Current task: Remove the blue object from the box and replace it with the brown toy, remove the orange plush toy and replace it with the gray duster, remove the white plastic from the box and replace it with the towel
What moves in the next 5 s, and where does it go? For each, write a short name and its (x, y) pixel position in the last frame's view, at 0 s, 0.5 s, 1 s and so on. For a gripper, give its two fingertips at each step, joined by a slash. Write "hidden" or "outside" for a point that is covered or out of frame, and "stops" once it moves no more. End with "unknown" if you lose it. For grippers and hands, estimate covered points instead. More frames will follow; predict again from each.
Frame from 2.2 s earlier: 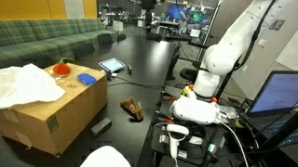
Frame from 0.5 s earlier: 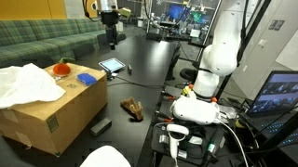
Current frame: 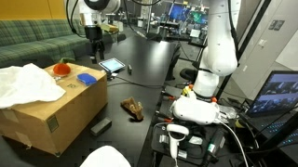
blue sponge: (87, 79) (87, 79) (87, 79) (87, 79) (87, 79) (87, 79) (87, 79) (87, 79) (88, 79) (94, 76) (104, 71)
gripper: (102, 59)/(96, 63) (93, 68)/(82, 72) (88, 74)/(75, 79) (92, 74)/(81, 80) (93, 71)/(83, 78) (95, 71)/(85, 76) (93, 74)/(83, 79) (91, 76)/(82, 82) (92, 77)/(83, 83) (92, 77)/(86, 81) (100, 70)/(96, 74)

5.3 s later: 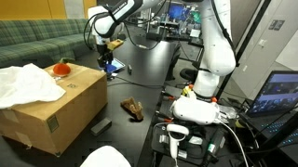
blue sponge: (109, 68) (125, 71) (132, 83) (135, 90) (135, 96) stops
gripper: (110, 68)/(107, 71) (126, 71)/(123, 74) (133, 83)/(130, 86) (137, 90)/(134, 93) (138, 89)/(134, 93) (137, 89)/(133, 94) (135, 90)/(133, 96) (130, 93)/(128, 98) (130, 95)/(128, 100) (133, 97)/(130, 103) (135, 101)/(132, 108)

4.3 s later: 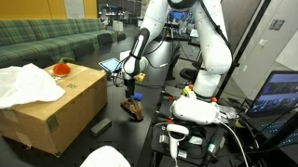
brown plush toy: (133, 109) (133, 109) (133, 109) (132, 109) (132, 108) (131, 105) (131, 101) (132, 87) (131, 68) (121, 58) (107, 61)
gripper: (133, 96)/(130, 101) (134, 100)/(131, 106) (137, 104)/(133, 110) (135, 106)/(132, 113) (134, 107)/(131, 114) (134, 109)/(131, 113) (132, 107)/(132, 108) (135, 91)/(135, 91) (134, 71)/(134, 71) (124, 61)/(124, 61) (110, 64)/(110, 64)

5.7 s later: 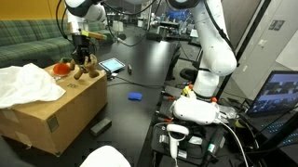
brown plush toy: (85, 67) (79, 71) (76, 72) (76, 73) (77, 76) (78, 76) (79, 73) stops
gripper: (87, 71)/(87, 71) (81, 75)/(81, 75) (77, 73)/(77, 73) (75, 75)/(75, 75) (78, 77)/(77, 78) (85, 74)/(74, 74) (92, 60)/(76, 61) (93, 53)/(80, 56) (93, 48)/(85, 54) (86, 47)/(83, 54) (79, 49)/(75, 55)

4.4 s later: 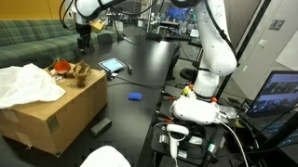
orange plush toy with green leaves: (61, 67) (61, 67) (61, 67) (61, 67) (61, 67) (61, 67) (61, 67) (61, 67) (61, 67) (64, 63) (68, 53)
gripper: (88, 47)/(84, 54) (80, 48)/(76, 54) (73, 55)/(68, 61) (69, 59)/(61, 63) (65, 63)/(56, 68) (63, 67)/(53, 72) (62, 63)/(51, 68) (64, 59)/(54, 65) (69, 63)/(60, 70) (69, 66)/(64, 70) (67, 62)/(66, 63)

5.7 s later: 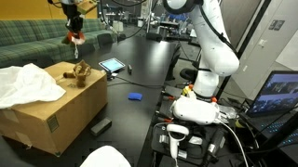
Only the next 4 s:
orange plush toy with green leaves: (74, 39) (98, 40) (119, 53) (132, 75) (131, 92) (126, 107) (125, 110) (124, 112) (124, 113)
gripper: (80, 36)/(79, 37) (103, 37)/(102, 38) (123, 51)/(122, 52) (137, 73)/(137, 74) (137, 90)/(136, 92) (130, 105)/(130, 106) (131, 107)/(129, 110) (135, 101)/(131, 108) (127, 97)/(124, 104)

